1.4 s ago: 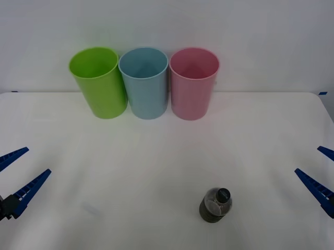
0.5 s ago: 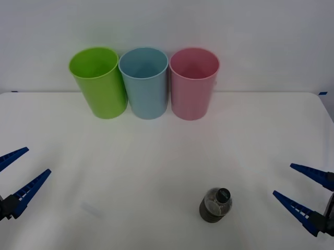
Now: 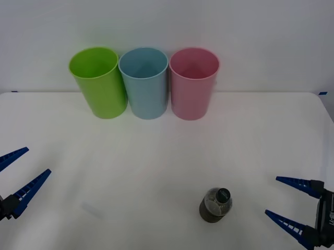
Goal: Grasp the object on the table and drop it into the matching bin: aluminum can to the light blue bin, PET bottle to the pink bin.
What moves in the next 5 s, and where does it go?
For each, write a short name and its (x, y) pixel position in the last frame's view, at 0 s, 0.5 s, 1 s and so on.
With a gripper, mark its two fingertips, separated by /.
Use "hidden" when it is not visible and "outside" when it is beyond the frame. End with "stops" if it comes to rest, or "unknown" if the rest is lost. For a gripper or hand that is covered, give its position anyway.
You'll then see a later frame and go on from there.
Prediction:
PET bottle with black cap: (215, 206) (215, 206) (215, 206) (215, 206) (215, 206) (215, 206) (215, 206) (215, 206) (215, 205) (215, 202) (218, 184)
robot's right gripper: (269, 209)/(279, 179) (258, 220)/(266, 185) (246, 230)/(252, 193) (233, 233)/(239, 196) (219, 230)/(226, 194) (206, 227)/(216, 192) (195, 223)/(207, 189) (193, 220)/(205, 187) (195, 215)/(204, 189) (199, 205)/(203, 194) (203, 191)/(207, 181)

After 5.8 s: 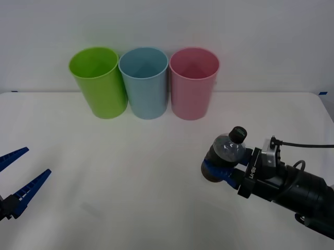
PET bottle with black cap: (223, 156) (229, 128) (227, 95) (220, 66) (211, 43) (206, 35) (202, 30) (202, 34) (195, 91) (195, 92) (191, 94)
robot's right gripper: (205, 157)/(210, 147) (208, 130)/(214, 121) (205, 94)/(212, 87) (196, 64)/(205, 58) (192, 41)/(200, 38) (189, 29)/(199, 27) (188, 28)/(198, 25) (188, 27)/(199, 25) (180, 30)/(208, 23) (183, 34)/(211, 26) (192, 45)/(221, 33)

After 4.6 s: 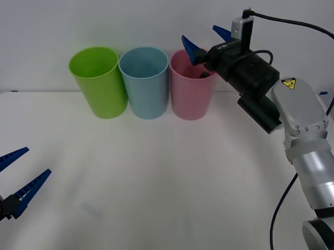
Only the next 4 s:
robot's right gripper: (184, 36)/(213, 27) (195, 49)/(224, 36) (209, 74)/(236, 58) (224, 100)/(250, 83) (242, 125)/(265, 106) (266, 155)/(289, 133) (285, 182)/(309, 156) (298, 209)/(318, 179) (305, 218)/(323, 188)

